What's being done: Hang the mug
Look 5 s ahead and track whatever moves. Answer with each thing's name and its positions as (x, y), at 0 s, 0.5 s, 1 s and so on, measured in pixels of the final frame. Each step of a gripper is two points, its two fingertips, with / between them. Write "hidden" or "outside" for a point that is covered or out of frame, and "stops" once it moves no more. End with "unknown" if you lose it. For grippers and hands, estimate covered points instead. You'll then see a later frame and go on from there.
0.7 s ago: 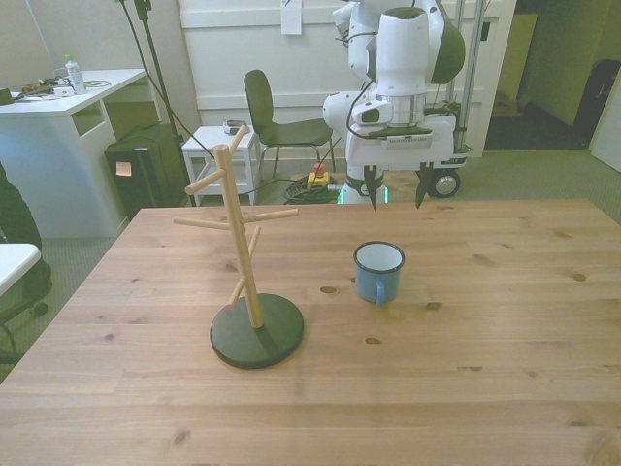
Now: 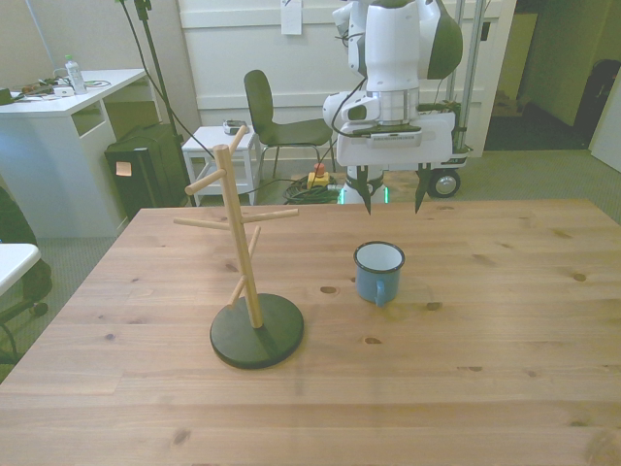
blue enamel mug: (378, 273) (378, 273) (378, 273) (378, 273) (378, 273) (378, 273) (378, 273) (378, 273) (378, 273) (377, 273) (369, 261)
gripper: (373, 209)/(414, 208) (348, 209)/(391, 210) (340, 226)/(385, 229) (358, 238)/(404, 240) (367, 254)/(414, 257) (380, 265)/(426, 268) (384, 268)/(430, 272) (387, 269)/(424, 272) (391, 270)/(410, 272) (398, 269)/(400, 269) (391, 254)/(392, 254)

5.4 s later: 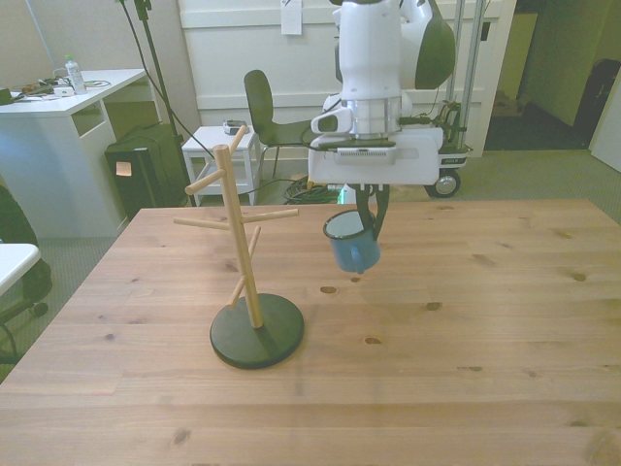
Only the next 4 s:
blue enamel mug: (352, 241) (328, 219) (304, 196) (284, 179) (289, 179) (304, 182) (293, 186) (280, 189) (267, 192)
gripper: (372, 235)/(373, 235) (343, 192)/(344, 192) (312, 170)/(313, 170) (300, 169)/(301, 169) (311, 174)/(312, 174) (325, 175)/(326, 175) (314, 181)/(315, 181) (278, 184)/(279, 184) (280, 186)/(281, 186)

